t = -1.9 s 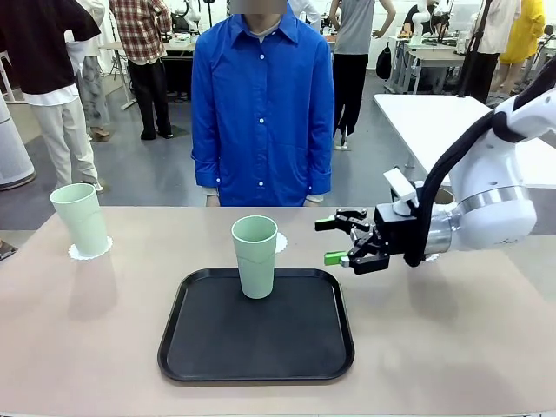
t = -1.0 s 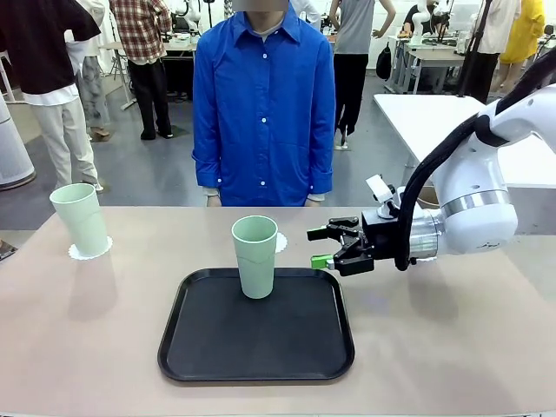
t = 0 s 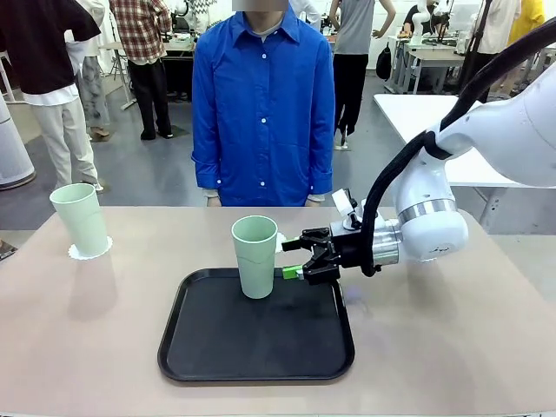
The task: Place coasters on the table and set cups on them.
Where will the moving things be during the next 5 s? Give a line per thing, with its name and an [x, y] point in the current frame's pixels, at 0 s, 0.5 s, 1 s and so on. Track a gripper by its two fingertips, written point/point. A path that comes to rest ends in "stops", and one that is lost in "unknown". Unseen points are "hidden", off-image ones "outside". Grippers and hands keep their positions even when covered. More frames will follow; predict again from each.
light green cup: [255, 255] [255, 255] [255, 255] [254, 255] [253, 255] [253, 255] [252, 250] [251, 222] [250, 194] [263, 178] [270, 173]
robot's right gripper: [283, 248]/[283, 273] [278, 251]/[278, 275] [268, 251]/[268, 275] [263, 252]/[263, 276] [258, 252]/[258, 275] [248, 252]/[249, 274] [239, 262]/[239, 269] [240, 241]/[241, 260] [239, 183]/[237, 197] [247, 187]/[248, 201] [263, 171]/[267, 184]

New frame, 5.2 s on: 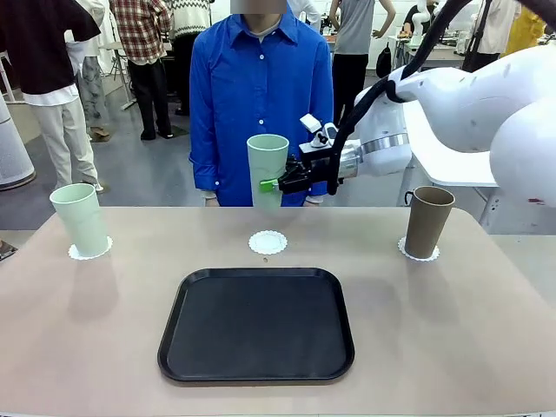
light green cup: [268, 171] [267, 172] [261, 190] [268, 200] [267, 205] [268, 211] stops
robot's right gripper: [255, 173]/[260, 186] [255, 174]/[259, 187] [249, 195]/[255, 208] [255, 202]/[264, 216] [253, 207]/[263, 221] [255, 214]/[264, 228] [257, 214]/[267, 230] [257, 213]/[267, 229] [259, 214]/[271, 230] [266, 210]/[278, 226] [274, 204]/[285, 219]

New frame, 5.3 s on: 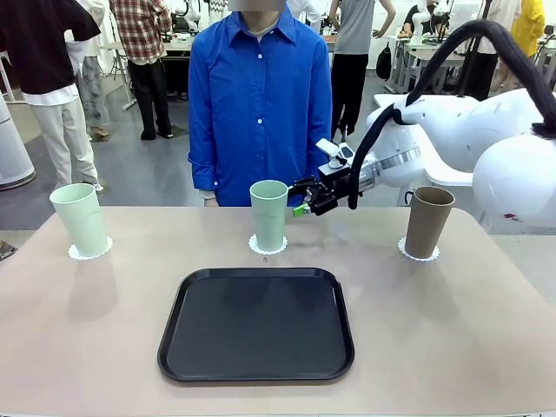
robot's right gripper: [282, 197]/[293, 212] [303, 173]/[309, 188] [308, 175]/[297, 185] [326, 197]/[303, 206] [326, 196]/[302, 205] [326, 196]/[302, 204] [326, 196]/[302, 204] [326, 196]/[302, 204] [354, 205]/[326, 210] [483, 226]/[438, 225] [548, 222]/[495, 219]

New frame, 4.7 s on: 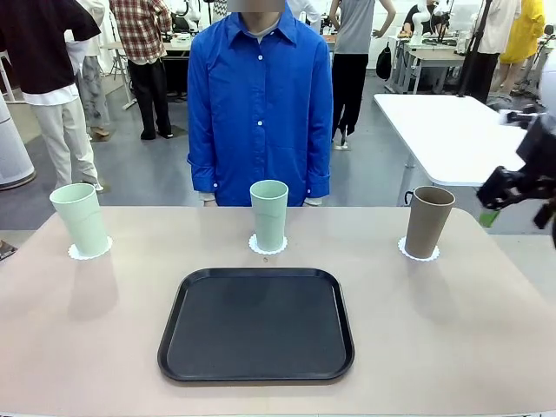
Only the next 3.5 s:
robot's right gripper: [532, 225]/[481, 222] [548, 222]/[495, 219] [554, 222]/[531, 194] [539, 228]/outside outside outside outside outside

